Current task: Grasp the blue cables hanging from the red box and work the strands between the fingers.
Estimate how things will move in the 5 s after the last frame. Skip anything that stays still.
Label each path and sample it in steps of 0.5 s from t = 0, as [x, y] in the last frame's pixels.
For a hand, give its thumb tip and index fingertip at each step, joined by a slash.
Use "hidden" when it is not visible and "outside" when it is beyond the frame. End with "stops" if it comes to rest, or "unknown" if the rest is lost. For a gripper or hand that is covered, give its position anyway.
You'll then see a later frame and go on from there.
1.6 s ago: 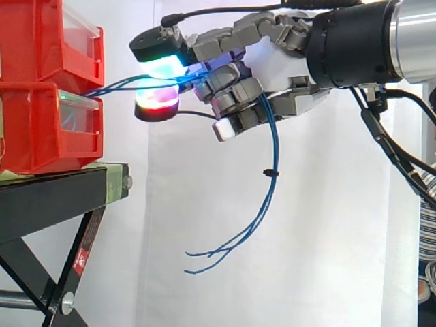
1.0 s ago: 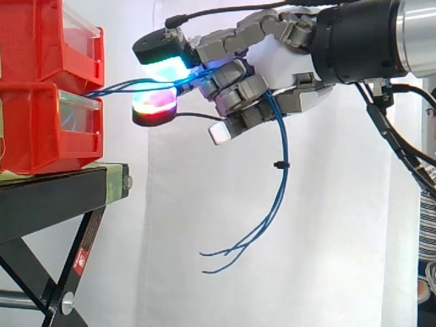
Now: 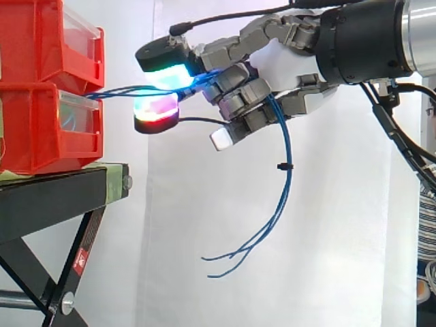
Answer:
five-fingered robot hand: [160, 80]/[147, 104] [162, 87]/[145, 106] [163, 89]/[146, 106] [160, 80]/[146, 100] [153, 64]/[141, 91] [155, 74]/[149, 95] [147, 48]/[146, 87] [144, 58]/[148, 84] [142, 64]/[147, 85] [151, 87]/[143, 100] [150, 83]/[139, 99]

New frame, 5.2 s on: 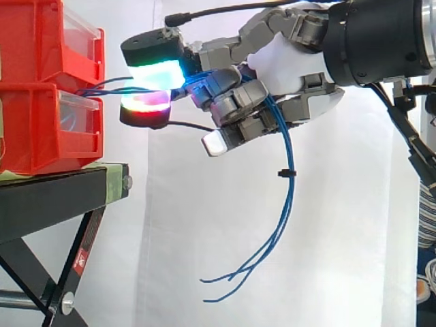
five-fingered robot hand: [148, 78]/[138, 96] [146, 67]/[138, 94] [144, 56]/[139, 92] [144, 60]/[140, 92] [146, 69]/[140, 96] [149, 76]/[142, 100] [153, 81]/[142, 102] [157, 84]/[140, 102] [159, 87]/[136, 104] [161, 88]/[131, 102] [164, 92]/[129, 102]

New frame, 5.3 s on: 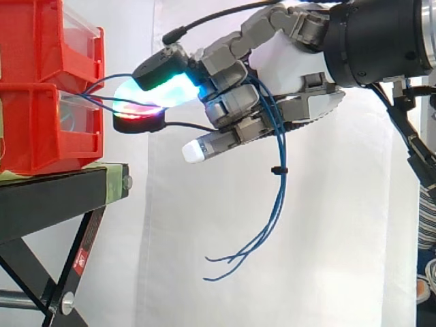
blue cable bundle: [273, 109] [270, 113] [268, 115] [267, 116] [266, 117] [267, 115] [266, 112] [263, 112] [262, 113] [261, 104] [264, 79]
five-fingered robot hand: [166, 92]/[129, 102] [158, 82]/[131, 101] [153, 72]/[131, 100] [148, 61]/[130, 98] [150, 66]/[130, 99] [159, 85]/[130, 101] [161, 87]/[129, 101] [164, 85]/[129, 101] [164, 79]/[129, 98] [163, 67]/[126, 86] [168, 42]/[128, 62]

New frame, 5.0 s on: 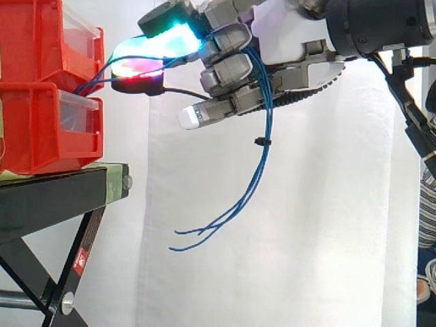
blue cable bundle: [264, 79] [268, 89] [266, 89] [260, 80] [254, 73] [256, 82] [265, 103] [270, 110] [274, 119] [277, 121] [275, 116]
five-fingered robot hand: [168, 42]/[128, 62] [170, 56]/[131, 75] [169, 53]/[130, 71] [165, 40]/[124, 55] [161, 23]/[119, 35] [160, 21]/[114, 32] [164, 23]/[120, 51] [174, 5]/[136, 60] [184, 16]/[157, 80] [182, 27]/[164, 85] [172, 28]/[158, 78]

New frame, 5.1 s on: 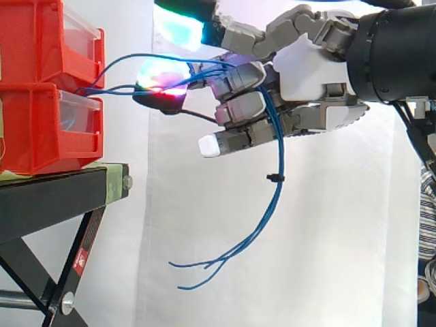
blue cable bundle: [274, 114] [278, 117] [269, 143] [265, 157] [269, 164] [274, 170] stops
five-fingered robot hand: [170, 27]/[157, 76] [166, 37]/[161, 73] [148, 70]/[147, 99] [137, 89]/[139, 116] [140, 103]/[142, 127] [144, 118]/[147, 138] stops

